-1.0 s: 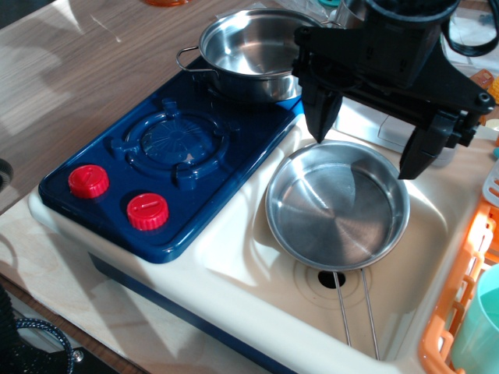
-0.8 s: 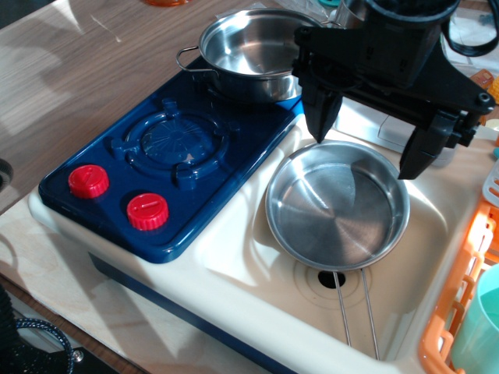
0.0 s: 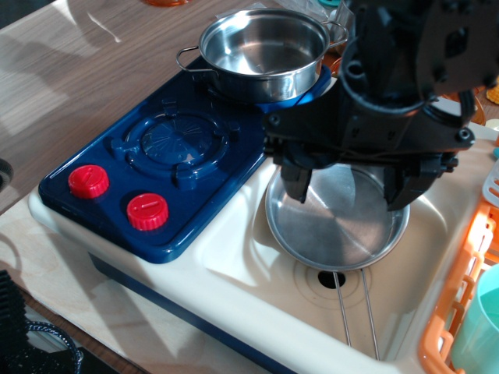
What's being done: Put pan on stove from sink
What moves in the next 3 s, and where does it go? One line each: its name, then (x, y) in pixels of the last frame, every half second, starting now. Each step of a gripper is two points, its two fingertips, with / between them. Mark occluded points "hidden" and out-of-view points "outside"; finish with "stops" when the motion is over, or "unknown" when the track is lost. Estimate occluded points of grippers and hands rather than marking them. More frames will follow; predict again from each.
steel pan with long wire handle: (338, 210) (338, 210) (338, 210) (340, 210) (343, 206) (333, 168) (288, 114)
black robot gripper: (302, 203)/(391, 210) (265, 232)/(348, 225) (257, 268)/(334, 255) (273, 269)/(324, 258) (285, 256)/(309, 249) (266, 206)/(289, 199) (212, 132)/(232, 133)

